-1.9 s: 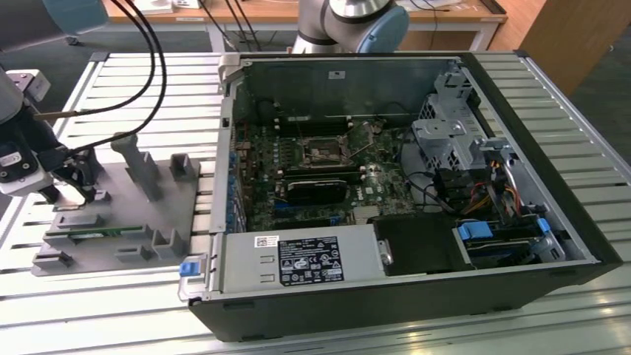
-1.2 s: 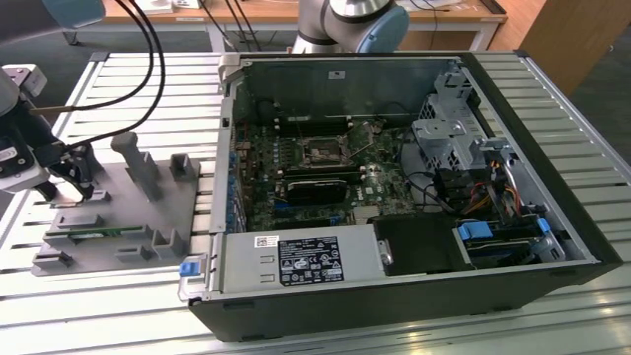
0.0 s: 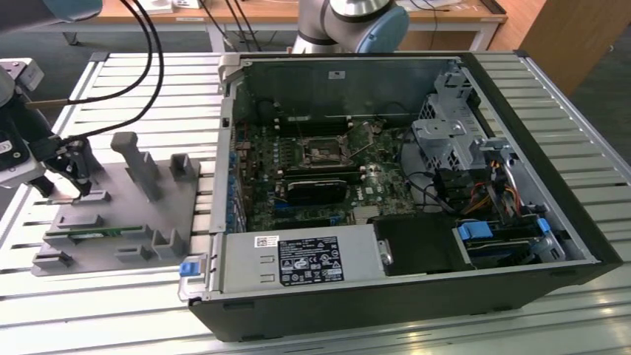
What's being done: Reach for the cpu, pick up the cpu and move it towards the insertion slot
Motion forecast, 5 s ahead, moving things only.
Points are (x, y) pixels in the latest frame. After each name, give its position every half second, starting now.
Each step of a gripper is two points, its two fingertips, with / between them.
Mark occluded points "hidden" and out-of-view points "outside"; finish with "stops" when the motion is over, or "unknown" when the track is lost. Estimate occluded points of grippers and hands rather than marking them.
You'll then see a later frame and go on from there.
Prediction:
silver square CPU: (64, 190) (63, 189) (62, 187) (61, 186) (59, 184) (57, 181) (54, 179) (52, 176) (49, 173) (47, 169) (45, 166)
gripper: (88, 188)/(57, 190) (87, 187)/(56, 189) (87, 186)/(55, 188) (86, 185)/(54, 187) (84, 182)/(52, 185) (82, 179)/(49, 181) (80, 176)/(47, 178) (78, 173)/(45, 175) (76, 170)/(42, 172) (74, 167)/(40, 169) (72, 164)/(38, 166)

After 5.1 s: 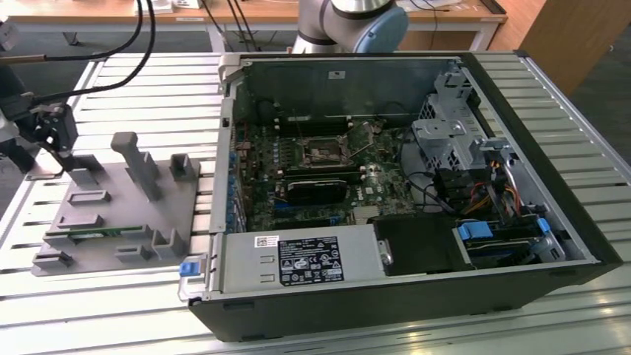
silver square CPU: (44, 166) (43, 162) (40, 158) (35, 155) (32, 150) (27, 145) (22, 138) (16, 131) (12, 125) hidden hidden
gripper: (72, 164)/(38, 166) (69, 160)/(35, 162) (67, 156)/(32, 158) (64, 152)/(28, 154) (61, 148)/(25, 150) (58, 144)/(21, 146) (54, 137)/(16, 139) (48, 130)/(10, 132) (42, 122)/(3, 124) (37, 115)/outside (31, 107)/outside

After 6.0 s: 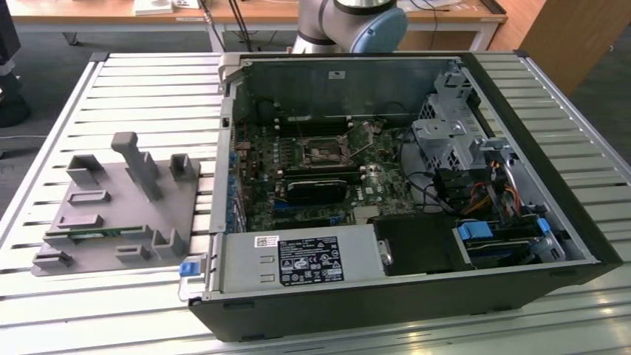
silver square CPU: hidden hidden hidden (7, 89) (18, 89) (26, 89) (34, 89) (43, 88) (52, 88) (61, 88) (69, 87)
gripper: (16, 88)/outside (21, 88)/outside (30, 88)/outside (39, 87)/outside (50, 87)/(7, 89) (59, 87)/(16, 88) (65, 87)/(23, 88) (75, 86)/(33, 88) (84, 86)/(43, 88) (91, 86)/(50, 88) (101, 86)/(60, 87)

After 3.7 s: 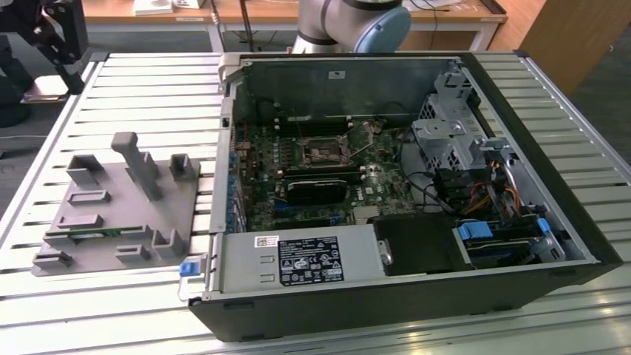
silver square CPU: (47, 88) (56, 88) (64, 88) (72, 87) (82, 85) (96, 84) (112, 82) (129, 81) (146, 80) (162, 79) (175, 79)
gripper: (79, 86)/(37, 88) (87, 86)/(45, 88) (95, 86)/(54, 87) (103, 85)/(62, 87) (111, 84)/(70, 86) (125, 82)/(85, 83) (140, 79)/(101, 81) (158, 79)/(119, 80) (173, 78)/(135, 80) (188, 78)/(150, 79) (202, 78)/(164, 79)

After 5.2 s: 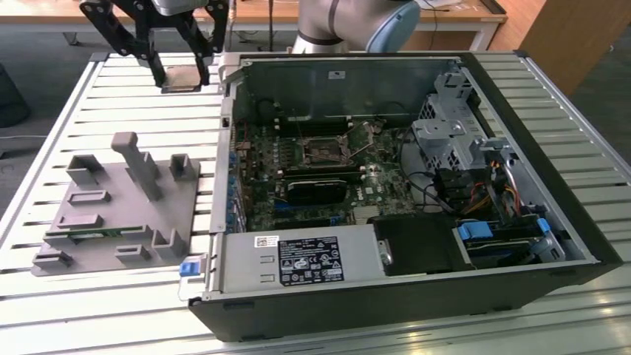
silver square CPU: (181, 78) (195, 78) (207, 78) (218, 77) (229, 77) (240, 77) (251, 75) (262, 74) (274, 72) (285, 71) (292, 69)
gripper: (207, 77)/(169, 79) (220, 77)/(183, 78) (232, 77)/(195, 78) (243, 77)/(206, 78) (253, 76)/(217, 78) (263, 76)/(226, 77) (272, 76)/(236, 77) (285, 74)/(249, 75) (296, 72)/(261, 73) (305, 70)/(271, 71) (314, 69)/(280, 70)

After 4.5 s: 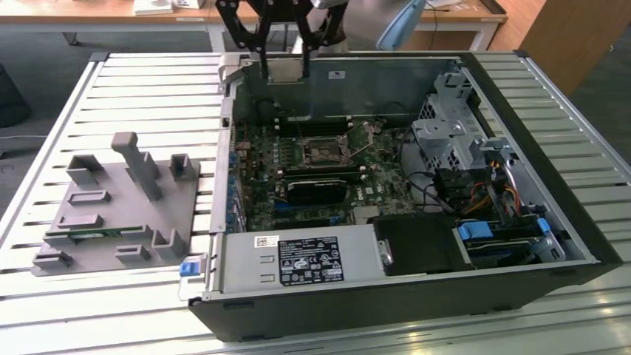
silver square CPU: (285, 71) (292, 69) (298, 67) (305, 65) (311, 63) (315, 59) (320, 56) (324, 53) (329, 50) (333, 48) (336, 46)
gripper: (305, 70)/(271, 71) (314, 69)/(280, 70) (320, 67)/(287, 68) (325, 65)/(292, 66) (330, 62)/(297, 63) (333, 59)/(301, 60) (337, 55)/(305, 56) (341, 51)/(310, 52) (345, 49)/(314, 49) (351, 47)/(321, 48) (353, 47)/(322, 47)

